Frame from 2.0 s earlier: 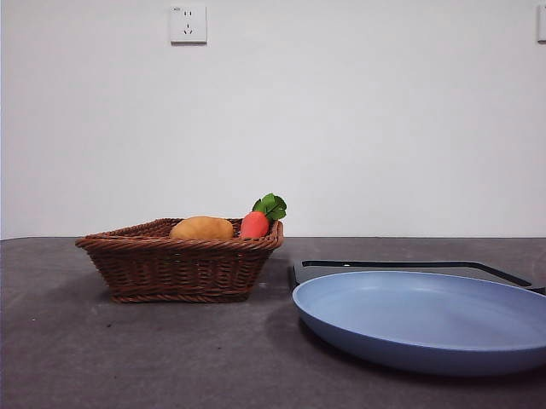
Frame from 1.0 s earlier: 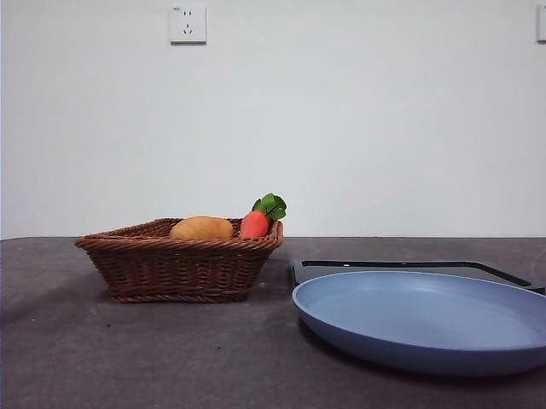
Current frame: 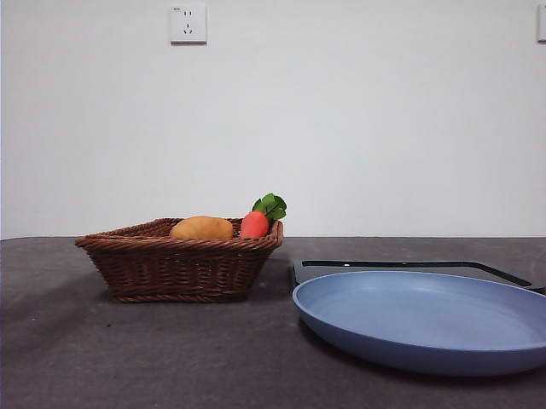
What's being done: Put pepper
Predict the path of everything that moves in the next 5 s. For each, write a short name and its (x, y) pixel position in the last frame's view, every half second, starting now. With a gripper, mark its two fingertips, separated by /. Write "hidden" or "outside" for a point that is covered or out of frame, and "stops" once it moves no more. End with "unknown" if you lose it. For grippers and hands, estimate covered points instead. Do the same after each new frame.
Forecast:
blue plate: (438, 323) (438, 323) (438, 323) (436, 308) (446, 198) (461, 144) (467, 126) (467, 125) (454, 142) (420, 184) (388, 200)
green pepper: hidden hidden hidden hidden hidden hidden hidden hidden hidden (264, 95) (317, 168)
left gripper: outside outside outside outside (73, 105)/(125, 78) (124, 194)/(176, 181) (154, 251)/(200, 246) (157, 262)/(189, 258) (178, 221)/(204, 218) (217, 121)/(253, 120) (275, 170)/(311, 176)
right gripper: outside (533, 186)/(544, 183) (504, 299)/(544, 301) (517, 299)/(532, 308) (535, 178)/(544, 187) outside outside outside outside (498, 184)/(508, 191) (477, 194)/(487, 201)

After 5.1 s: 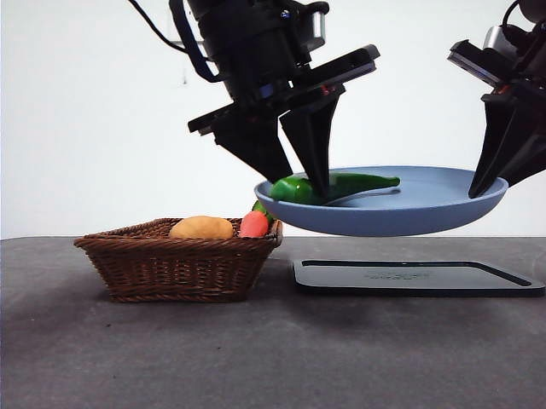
blue plate: (381, 201) (375, 192) (378, 178) (408, 230) (405, 264) stops
green pepper: (331, 187) (335, 179) (347, 164) (394, 221) (393, 256) stops
left gripper: (288, 189)/(323, 196) (290, 182)/(337, 188) (270, 62)/(314, 39) outside outside outside outside outside outside outside outside
right gripper: (472, 197)/(481, 204) (466, 187)/(475, 195) (462, 180)/(471, 187) (484, 230)/(492, 238) (479, 241)/(494, 254) outside outside outside outside outside outside

